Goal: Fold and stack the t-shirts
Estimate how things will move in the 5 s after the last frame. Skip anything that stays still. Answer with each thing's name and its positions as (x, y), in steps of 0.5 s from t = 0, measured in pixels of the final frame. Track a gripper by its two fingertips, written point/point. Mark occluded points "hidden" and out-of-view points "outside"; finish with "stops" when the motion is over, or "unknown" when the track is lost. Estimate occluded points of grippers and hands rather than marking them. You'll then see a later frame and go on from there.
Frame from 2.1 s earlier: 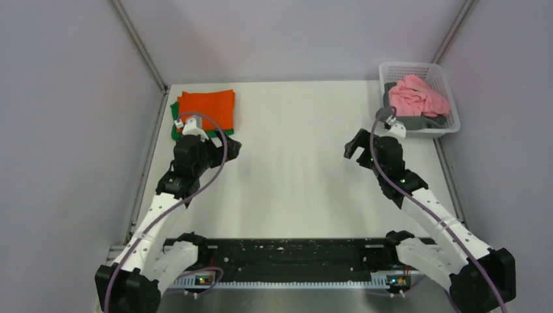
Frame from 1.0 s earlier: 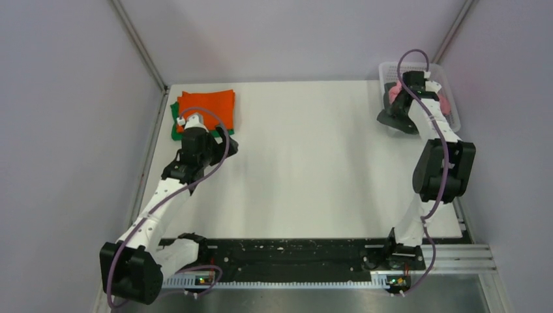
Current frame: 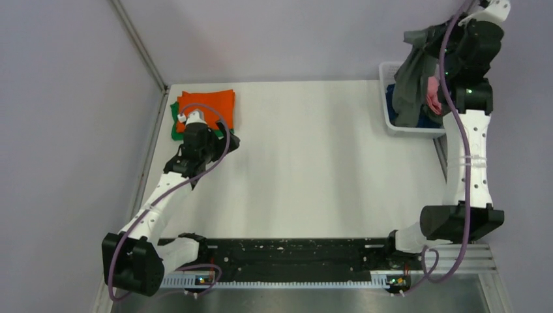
dark grey t-shirt: (416, 78) (352, 88) (277, 133) (282, 170) (283, 172) (283, 172) (281, 168) (282, 145) (304, 134) (308, 152) (301, 172)
robot's left gripper: (218, 151)/(238, 139) (211, 148)/(231, 136) (198, 152)/(219, 137) (212, 167)/(233, 154) (230, 169)/(247, 161) (245, 164)/(245, 164) (242, 151)/(242, 151) (219, 103)/(219, 103) (179, 95)/(179, 95) (186, 86)/(186, 86) (224, 117)/(243, 109)
robot's right gripper: (430, 28)/(430, 28) (331, 18)/(331, 18) (306, 56)/(306, 56) (355, 156)/(374, 161) (357, 162)/(377, 168) (344, 166)/(362, 171) (352, 158)/(353, 158) (370, 98)/(370, 98) (428, 67)/(428, 66) (429, 65)/(430, 65) (355, 105)/(363, 107)

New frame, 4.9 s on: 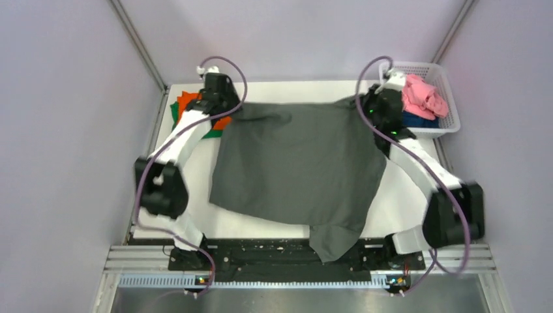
dark grey t-shirt: (302, 170) (299, 178) (299, 178) (299, 178) (305, 168) (307, 163) (307, 162) (309, 159) (313, 156) stops
robot's left gripper: (224, 111)/(238, 105) (226, 126)/(247, 117) (238, 153)/(258, 144) (243, 152)/(262, 142) (253, 138)/(271, 128) (248, 135)/(267, 125) (223, 161)/(244, 149) (212, 189)/(232, 175) (221, 201)/(235, 190) (228, 201)/(233, 197) (234, 197)/(234, 197)
robot's right gripper: (363, 97)/(365, 98) (340, 106)/(361, 110) (325, 124)/(345, 128) (326, 117)/(345, 122) (335, 97)/(353, 104) (335, 95)/(353, 100) (333, 134)/(355, 138) (342, 154)/(365, 160) (346, 148)/(370, 154) (354, 166)/(379, 171) (340, 214)/(361, 214)

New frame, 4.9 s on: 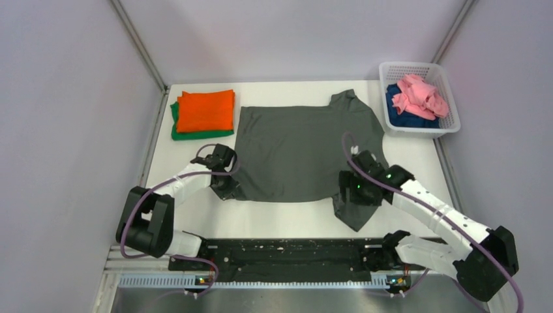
dark grey t-shirt: (313, 156) (313, 156) (312, 161) (312, 158) (310, 148) (311, 145) (311, 145) (311, 145) (311, 150) (311, 177) (308, 184)
robot's left gripper: (234, 197)/(234, 197) (233, 199)/(233, 199) (233, 205)/(233, 205) (237, 194)/(237, 194) (239, 170)/(239, 170) (235, 156)/(235, 156) (228, 152)/(243, 137) (232, 156)/(249, 141) (245, 162)/(263, 148) (236, 199)/(255, 185) (222, 160)/(239, 147)
robot's right gripper: (341, 202)/(363, 203) (342, 220)/(353, 220) (355, 227)/(355, 227) (354, 194)/(355, 195) (358, 166)/(358, 166) (360, 151)/(360, 151) (349, 131)/(359, 128) (337, 145)/(360, 142) (332, 159)/(353, 160) (335, 196)/(359, 198) (334, 144)/(359, 146)

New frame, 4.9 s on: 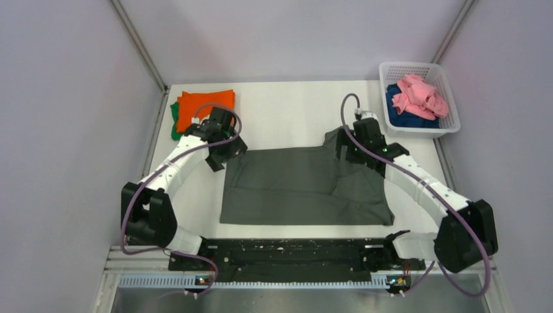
dark grey t-shirt: (308, 184) (308, 184) (308, 184) (308, 184) (308, 184) (308, 185) (306, 193) (306, 198) stops
robot's left gripper: (224, 167)/(242, 153) (223, 147)/(232, 142) (224, 154)/(231, 150) (232, 155)/(232, 155) (231, 157)/(231, 157) (230, 156)/(230, 156) (230, 164)/(230, 164) (226, 176)/(228, 174) (215, 184)/(235, 172) (246, 167)/(266, 159) (235, 192)/(255, 184)
robot's right gripper: (336, 153)/(361, 155) (328, 129)/(351, 131) (325, 128)/(347, 130) (326, 125)/(348, 127) (328, 129)/(344, 131) (340, 134)/(341, 134) (350, 150)/(350, 150) (349, 196)/(359, 197) (333, 186)/(359, 189) (329, 194)/(353, 196) (331, 213)/(354, 216)

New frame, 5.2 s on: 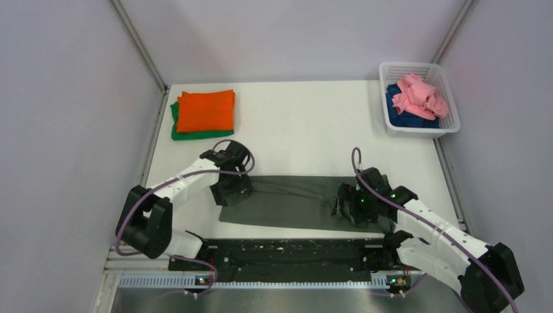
dark grey t-shirt: (307, 202) (307, 202) (307, 202) (306, 203) (304, 204) (303, 203) (302, 202) (293, 190) (289, 166) (289, 156) (289, 153)
robot's left gripper: (227, 204)/(248, 195) (224, 199)/(245, 189) (243, 171)/(262, 165) (231, 197)/(251, 190) (229, 199)/(249, 191) (228, 198)/(248, 190) (233, 185)/(254, 177) (236, 203)/(256, 196) (268, 207)/(287, 201) (276, 198)/(296, 190) (239, 198)/(261, 186)
robot's right gripper: (332, 214)/(355, 219) (336, 203)/(359, 208) (320, 187)/(341, 191) (318, 197)/(339, 198) (315, 218)/(334, 216) (317, 211)/(338, 211) (338, 207)/(362, 213) (336, 176)/(354, 187) (305, 117)/(322, 123) (293, 100)/(309, 104) (307, 123)/(328, 123)

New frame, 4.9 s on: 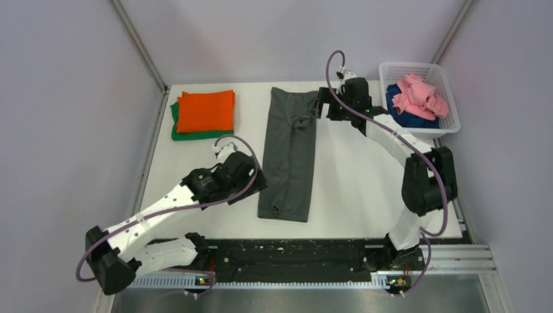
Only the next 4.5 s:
dark grey t-shirt: (289, 153) (289, 153) (289, 153) (290, 158) (291, 161) (291, 151) (291, 140) stops
robot's left gripper: (245, 194)/(268, 182) (249, 217)/(269, 208) (254, 217)/(268, 212) (260, 213)/(260, 213) (260, 215)/(260, 215) (269, 171)/(269, 171) (267, 141)/(267, 141) (271, 133)/(272, 133) (255, 140)/(276, 133) (238, 182)/(260, 171)
robot's right gripper: (309, 112)/(329, 113) (297, 211)/(316, 207) (296, 217)/(309, 216) (307, 219)/(307, 219) (308, 228)/(308, 228) (298, 189)/(298, 189) (305, 156)/(305, 156) (307, 147)/(307, 147) (304, 140)/(320, 144) (273, 151)/(289, 150)

